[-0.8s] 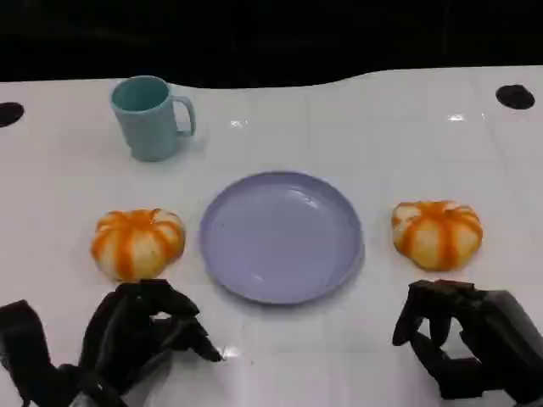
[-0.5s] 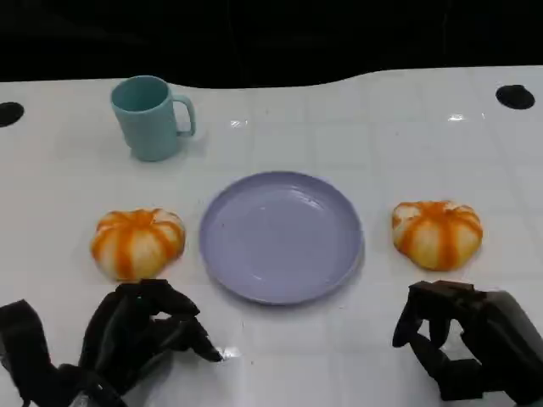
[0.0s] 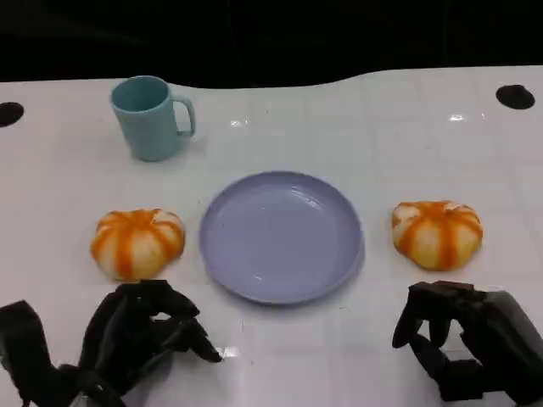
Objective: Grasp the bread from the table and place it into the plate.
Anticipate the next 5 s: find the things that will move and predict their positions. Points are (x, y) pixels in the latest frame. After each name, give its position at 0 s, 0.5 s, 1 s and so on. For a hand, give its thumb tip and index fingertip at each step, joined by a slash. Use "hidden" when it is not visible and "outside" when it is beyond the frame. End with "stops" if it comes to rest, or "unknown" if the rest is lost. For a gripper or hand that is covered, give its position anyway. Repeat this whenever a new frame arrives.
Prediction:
orange-striped bread roll: (437, 235) (437, 235) (437, 235) (437, 235) (437, 235) (437, 235) (434, 230) (431, 233) (406, 192) (378, 164) (336, 184)
right robot hand: (411, 337)/(395, 345) (410, 327)/(392, 333) (411, 306)/(384, 271) (438, 284)/(404, 215) (440, 270)/(398, 190) (440, 279)/(396, 203) (430, 268)/(396, 201) (421, 268)/(396, 221) (395, 230)/(375, 183) (368, 204)/(349, 156) (333, 221)/(304, 175)

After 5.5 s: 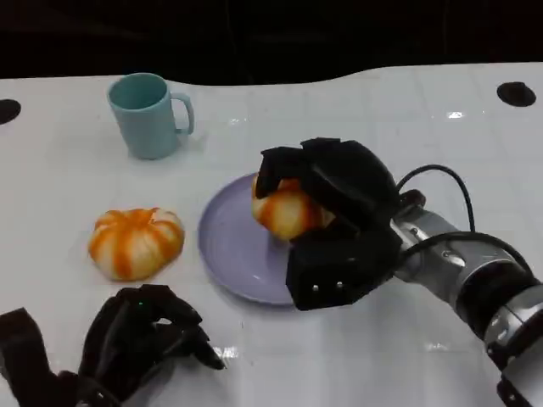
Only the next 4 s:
orange-striped bread roll: (294, 204) (285, 232) (282, 240) stops
right robot hand: (299, 238)/(259, 195) (287, 242)/(254, 181) (292, 241)/(260, 167) (314, 251)/(280, 175) (353, 269)/(323, 229) (397, 300)/(373, 302) (426, 336)/(409, 358) (434, 334)/(421, 353) (437, 331)/(423, 349)

